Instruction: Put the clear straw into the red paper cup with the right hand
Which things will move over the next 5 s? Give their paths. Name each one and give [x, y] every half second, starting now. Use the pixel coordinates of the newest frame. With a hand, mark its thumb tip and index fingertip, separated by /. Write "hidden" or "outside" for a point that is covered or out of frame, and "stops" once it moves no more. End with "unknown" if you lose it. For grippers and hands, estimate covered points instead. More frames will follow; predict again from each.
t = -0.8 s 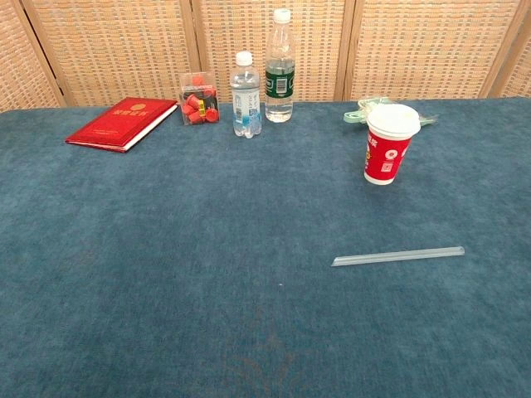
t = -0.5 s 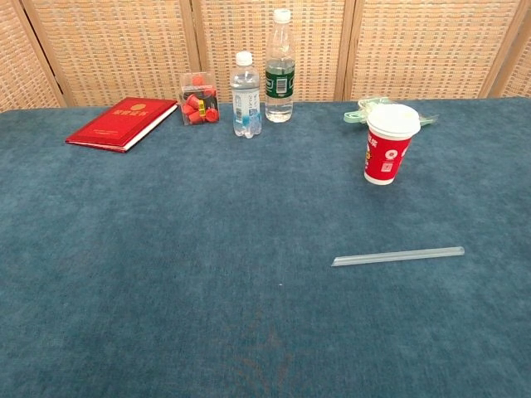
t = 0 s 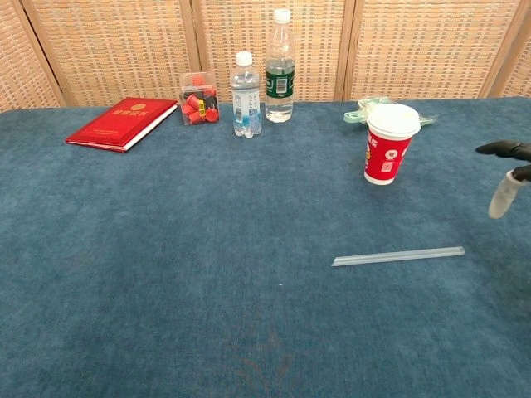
clear plastic straw: [398, 256] [398, 256] [398, 256] [398, 256] [397, 255] [422, 221] [456, 139] [458, 50] [448, 46] [448, 59] [442, 70]
right robot hand: [529, 240]/[494, 216] [465, 256]/[447, 238] [444, 259]/[432, 243] [437, 257]/[429, 246] [436, 258]/[432, 250] [462, 223]/[458, 215] [504, 123]/[502, 115] [511, 13]/[506, 10] [492, 1]/[484, 0] [485, 12]/[477, 9] [475, 22]/[467, 19]

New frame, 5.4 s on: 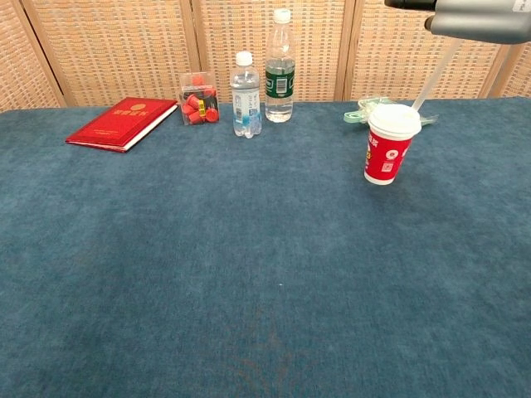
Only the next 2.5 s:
clear plastic straw: [436, 78] [421, 96] [405, 116] [405, 122] stops
right robot hand: [467, 30]/[458, 27] [446, 51]/[437, 49] [423, 76]/[414, 74] [427, 87]/[371, 89] [436, 66]/[353, 64] outside

